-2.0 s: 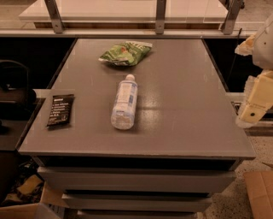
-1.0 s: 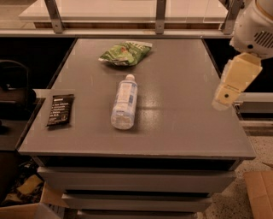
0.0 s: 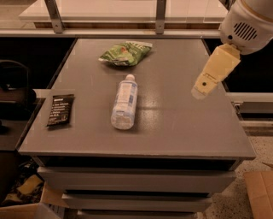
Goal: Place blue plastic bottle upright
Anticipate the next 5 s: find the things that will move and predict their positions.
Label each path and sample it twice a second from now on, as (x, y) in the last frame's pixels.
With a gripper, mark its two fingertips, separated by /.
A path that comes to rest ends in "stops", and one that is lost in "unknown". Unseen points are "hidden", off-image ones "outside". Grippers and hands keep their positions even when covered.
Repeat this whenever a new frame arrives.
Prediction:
robot gripper: (196, 95)/(224, 40) (175, 93)/(211, 49) (152, 88)/(203, 59) (138, 87)/(196, 69) (130, 86)/(192, 74) (121, 86)/(184, 76) (111, 86)/(176, 78) (106, 88)/(170, 84) (100, 90)/(165, 90) (98, 94)/(162, 98) (104, 100)/(161, 103)

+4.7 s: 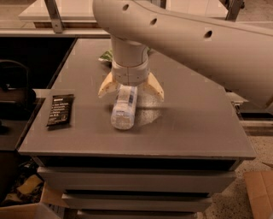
clear plastic bottle with blue label: (125, 103) (125, 103) (130, 101) (135, 97) (135, 91) (132, 85) (131, 82) (131, 80) (129, 77) (126, 75) (124, 73)
robot gripper: (100, 96)/(163, 101) (106, 101)/(160, 104) (115, 102)/(154, 104) (121, 98)/(150, 99) (120, 92)/(149, 91) (117, 87)/(145, 84) (116, 85)/(144, 81) (116, 84)/(142, 79) (113, 80)/(135, 74) (110, 77)/(127, 68) (109, 76)/(123, 66)

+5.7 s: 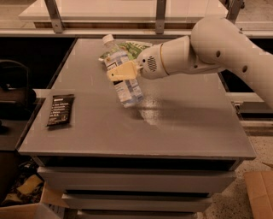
robot gripper: (107, 76)/(120, 65) (107, 75)/(119, 65) (107, 75)/(119, 65) (107, 75)/(118, 65) (106, 75)/(116, 64) (106, 76)/(115, 63) (106, 80)/(115, 65) (107, 82)/(115, 68) (107, 83)/(116, 68) (107, 85)/(116, 69) (107, 86)/(116, 70)

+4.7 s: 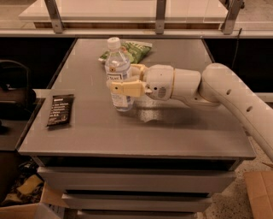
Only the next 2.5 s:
robot gripper: (107, 85)/(116, 69) (107, 86)/(116, 70) (108, 87)/(117, 71) (109, 92)/(119, 70) (113, 106)/(125, 62) (119, 102)/(132, 61)

